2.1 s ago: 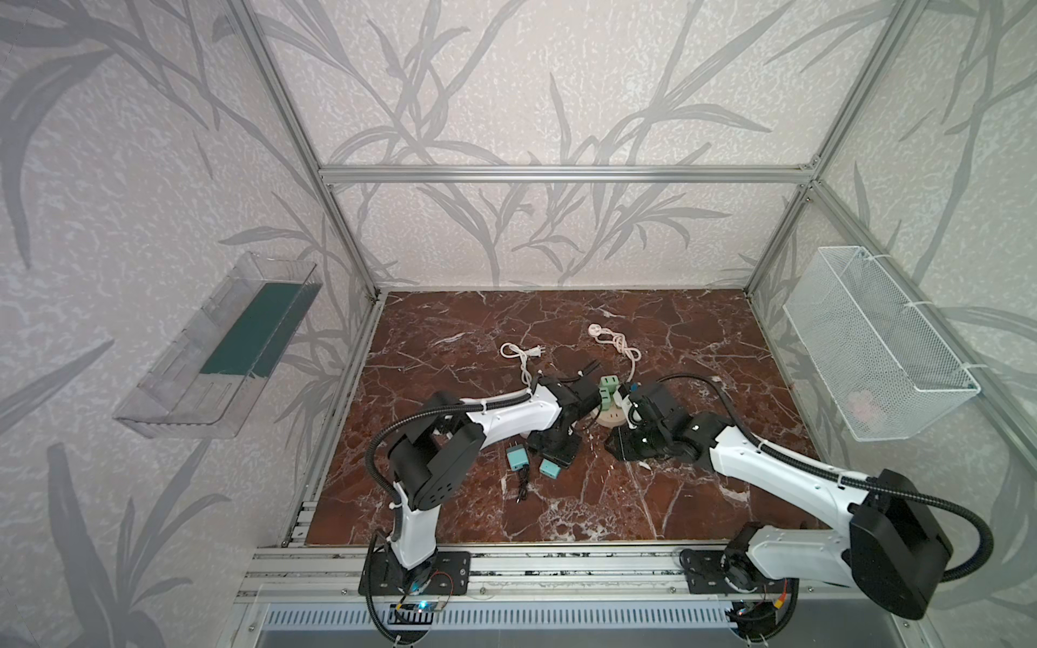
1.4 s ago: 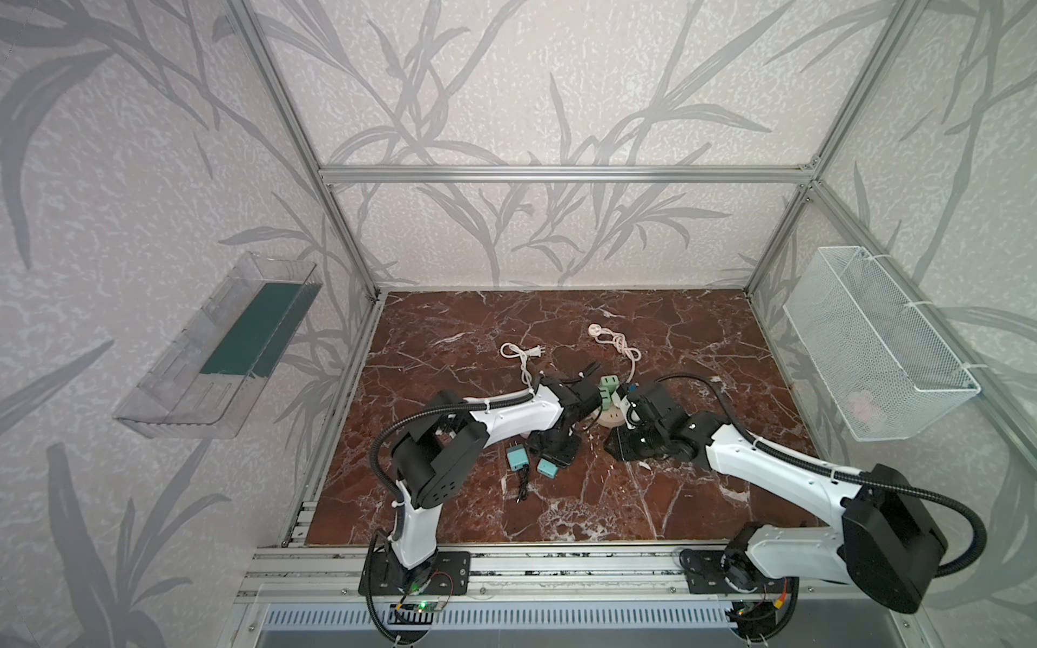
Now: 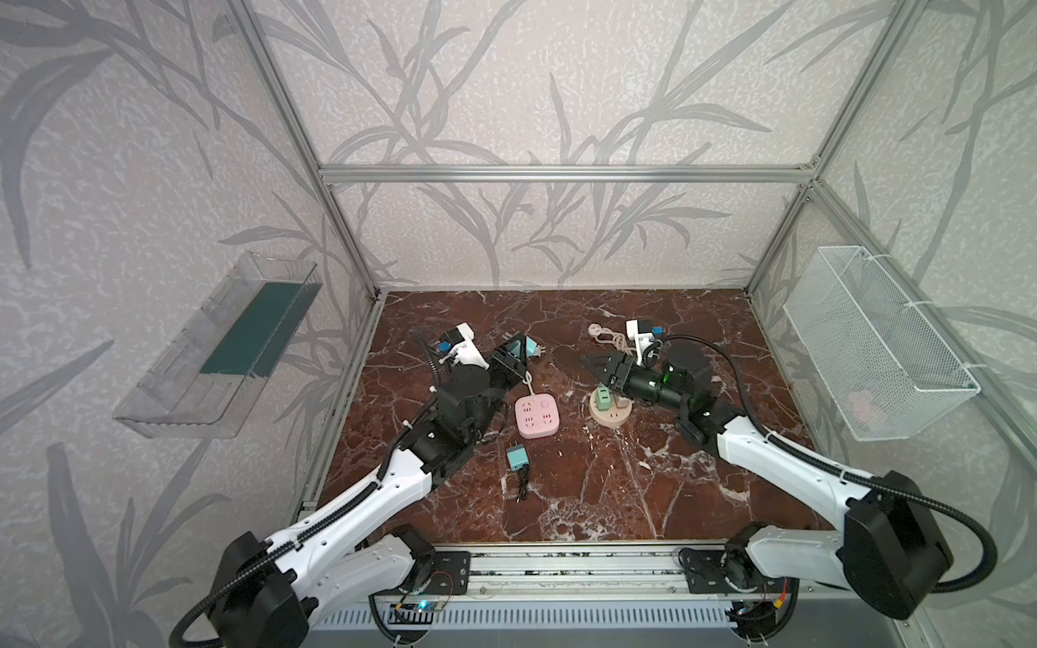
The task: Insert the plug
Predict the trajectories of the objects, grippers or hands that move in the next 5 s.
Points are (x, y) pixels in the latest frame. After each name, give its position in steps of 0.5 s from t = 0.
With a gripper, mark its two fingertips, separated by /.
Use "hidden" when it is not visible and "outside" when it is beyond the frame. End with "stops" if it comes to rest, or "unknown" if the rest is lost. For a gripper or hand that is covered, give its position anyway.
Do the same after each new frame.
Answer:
teal plug adapter: (527, 348) (535, 332) (540, 335) (544, 336) (546, 339) (546, 339) (546, 339) (536, 356) (542, 361) (544, 378) (550, 384)
robot's left gripper: (515, 344)/(522, 336) (523, 330)/(526, 322) (530, 332)/(532, 324) (532, 331)/(534, 323) (537, 332)/(539, 324) (540, 330)/(542, 323) (539, 331)/(542, 323) (444, 344)/(471, 321) (439, 373)/(471, 351) (467, 394)/(485, 377) (505, 405)/(519, 394)
robot's right gripper: (581, 358)/(590, 365) (573, 334)/(573, 347) (560, 337)/(557, 348) (555, 328)/(551, 339) (547, 328)/(544, 338) (546, 327)/(543, 336) (545, 329)/(542, 336) (535, 354)/(541, 362) (536, 359)/(549, 362) (537, 379)/(551, 380) (542, 386)/(556, 386)

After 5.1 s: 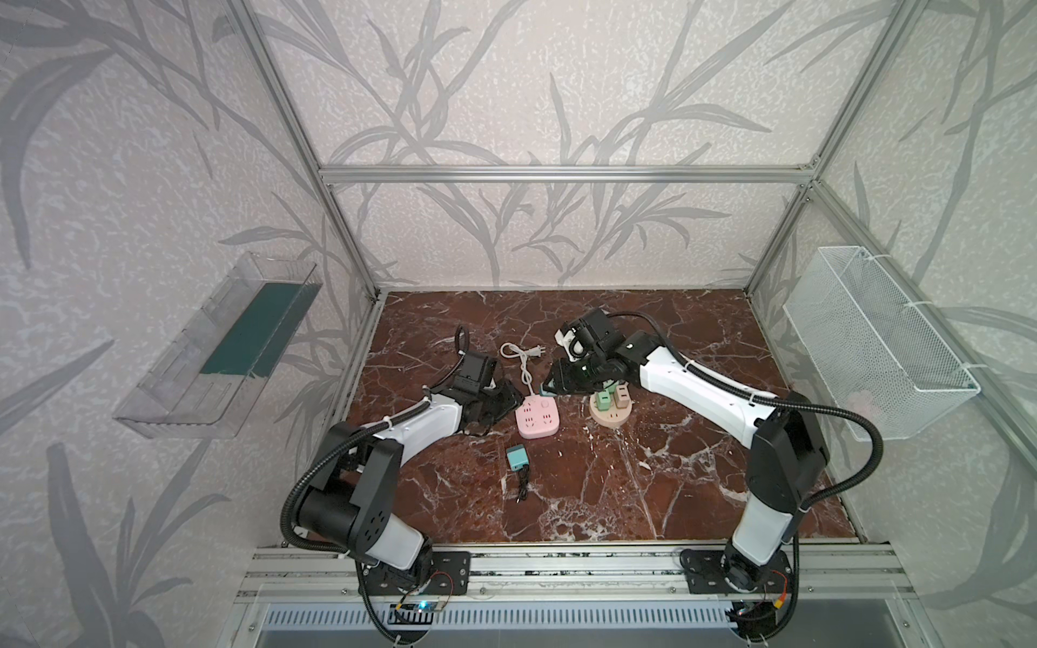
pink power strip: (536, 416) (548, 416) (555, 415) stops
robot's left gripper: (508, 408)/(523, 397) (526, 408)/(541, 397) (527, 405)/(543, 395) (491, 395)/(510, 384) (482, 405)/(503, 395) stops
robot's right gripper: (544, 387)/(558, 388) (547, 389)/(562, 389) (563, 379)/(578, 378) (554, 384)/(568, 379) (540, 394)/(554, 386) (541, 395)/(554, 387) (542, 401)/(555, 392) stops

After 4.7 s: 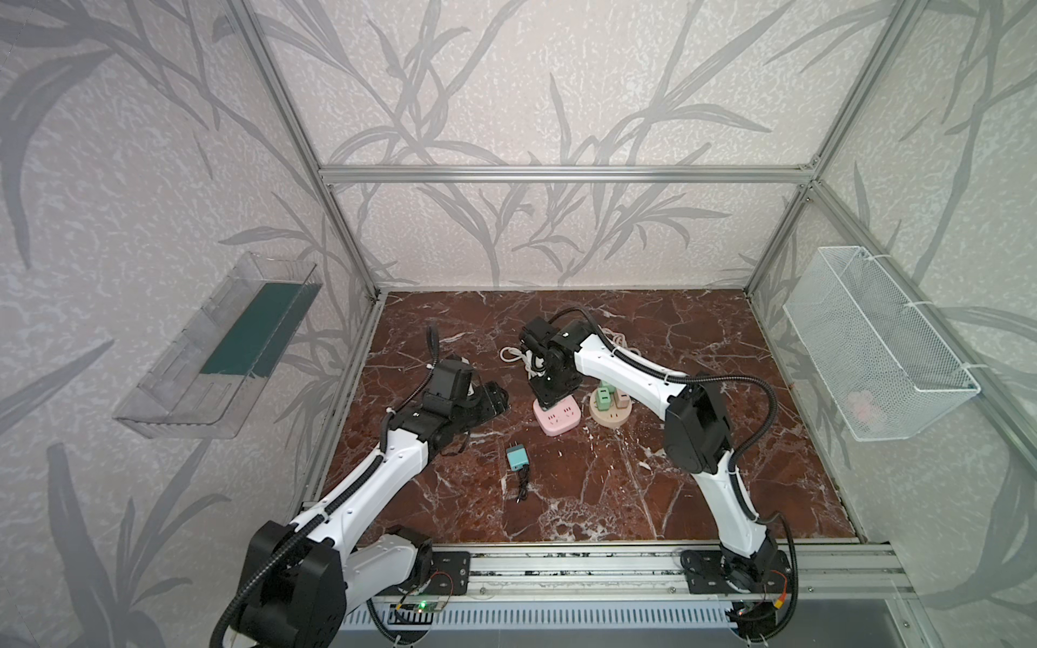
robot's right gripper: (541, 405)/(554, 396) (540, 406)/(553, 398) (539, 410)/(552, 401) (537, 411)/(550, 402) (536, 411)/(549, 402) (537, 412)/(549, 403) (537, 412)/(549, 403) (537, 410)/(550, 401) (536, 411)/(552, 399) (541, 409)/(563, 395) (526, 453)/(547, 439)

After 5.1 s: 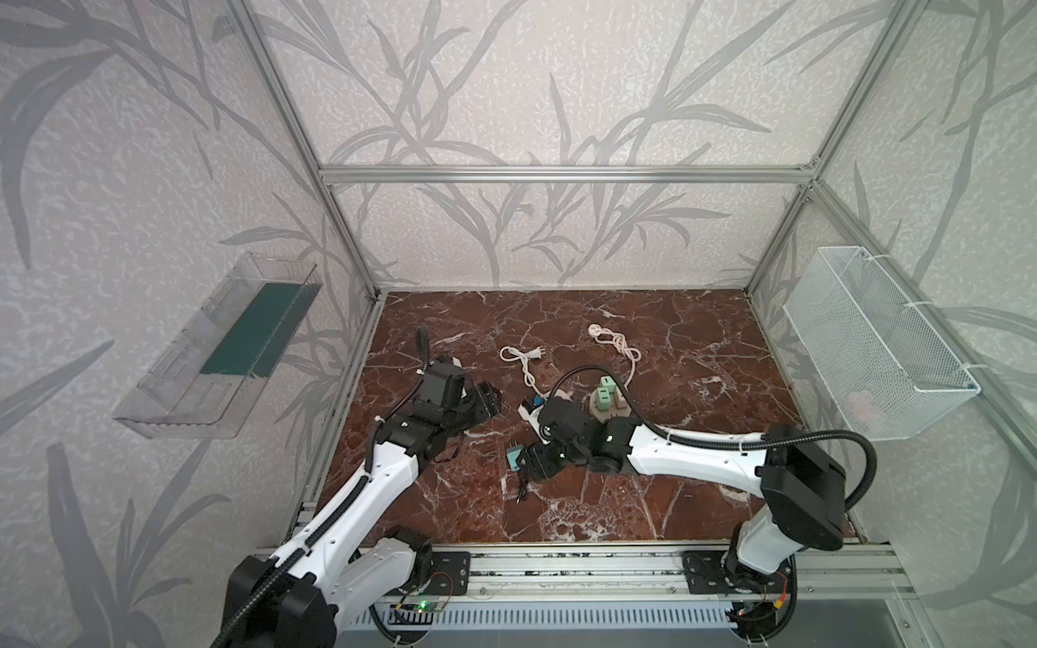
teal plug with black cable: (518, 463) (518, 463) (518, 463) (519, 463) (522, 463) (537, 456) (544, 449) (551, 442) (551, 438) (547, 432) (545, 415)
robot's left gripper: (473, 408)/(499, 394) (471, 414)/(497, 400) (467, 413)/(493, 398) (467, 415)/(493, 400) (466, 417)/(492, 402) (465, 408)/(491, 395) (512, 422)/(530, 409) (530, 430)/(546, 417) (540, 431)/(552, 421) (546, 429)/(551, 425) (542, 413)/(546, 408)
robot's right gripper: (519, 460)/(541, 445) (506, 460)/(526, 447) (510, 468)/(530, 455) (511, 468)/(528, 457) (511, 465)/(525, 456) (526, 458)/(539, 448) (545, 448)/(556, 440) (545, 449)/(557, 440) (544, 443)/(556, 433) (540, 439)/(551, 429) (547, 426)/(562, 415)

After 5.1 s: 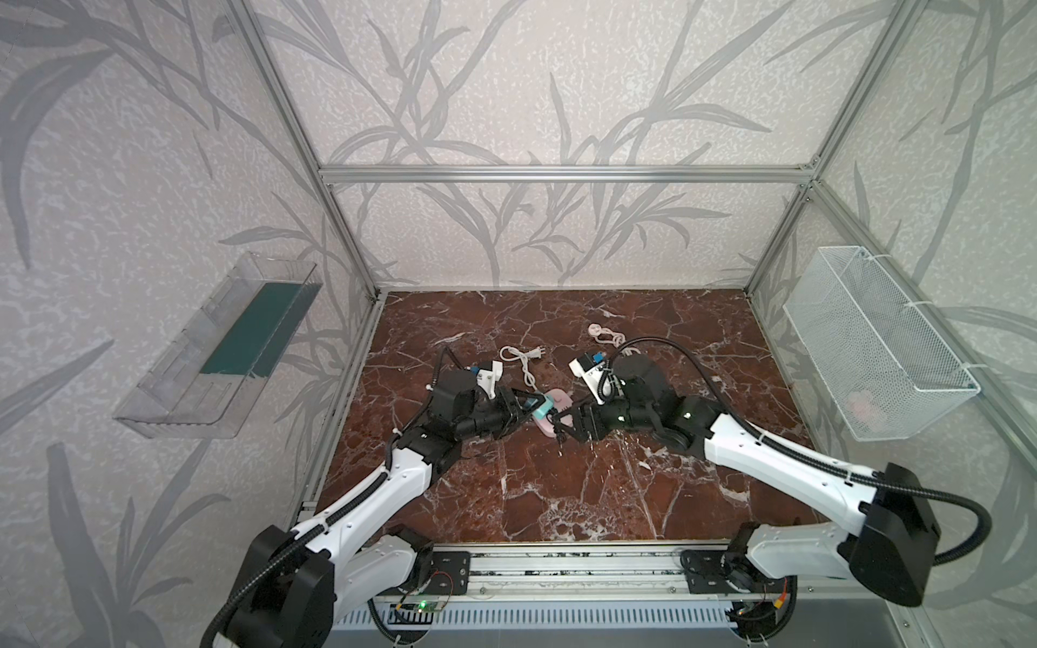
teal plug with black cable: (544, 411) (550, 397) (553, 390) (554, 387) (556, 385) (557, 382) (558, 383) (559, 384) (557, 385) (566, 384) (565, 383)
robot's left gripper: (540, 405)/(544, 400) (547, 388)/(549, 382) (551, 386)/(552, 380) (553, 385)/(553, 379) (555, 383)/(555, 377) (556, 380)/(556, 374) (556, 381)/(556, 375) (558, 384)/(558, 377) (542, 388)/(542, 366) (492, 369)/(506, 351) (479, 391)/(501, 377)
robot's right gripper: (552, 421)/(571, 408) (562, 411)/(582, 393) (555, 396)/(572, 378) (545, 400)/(560, 380) (545, 396)/(558, 381) (545, 391)/(558, 376) (547, 390)/(558, 377) (549, 393)/(560, 380) (550, 396)/(561, 383) (564, 387)/(576, 377) (562, 389)/(576, 381)

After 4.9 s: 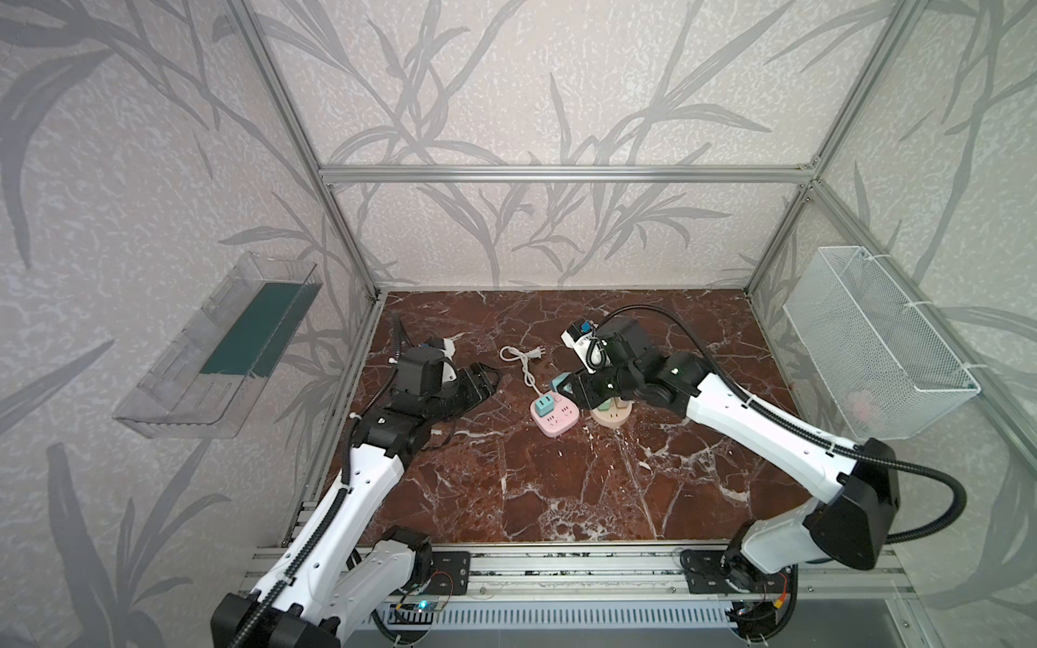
robot's left gripper: (480, 389)/(501, 374) (481, 407)/(504, 394) (483, 427)/(509, 419) (491, 424)/(516, 417) stops
robot's right gripper: (559, 388)/(573, 380) (564, 381)/(578, 374) (564, 392)/(577, 383) (570, 400)/(581, 391) (567, 403)/(579, 394) (566, 405)/(578, 395) (566, 407)/(578, 397) (563, 409)/(575, 400) (561, 409)/(573, 399) stops

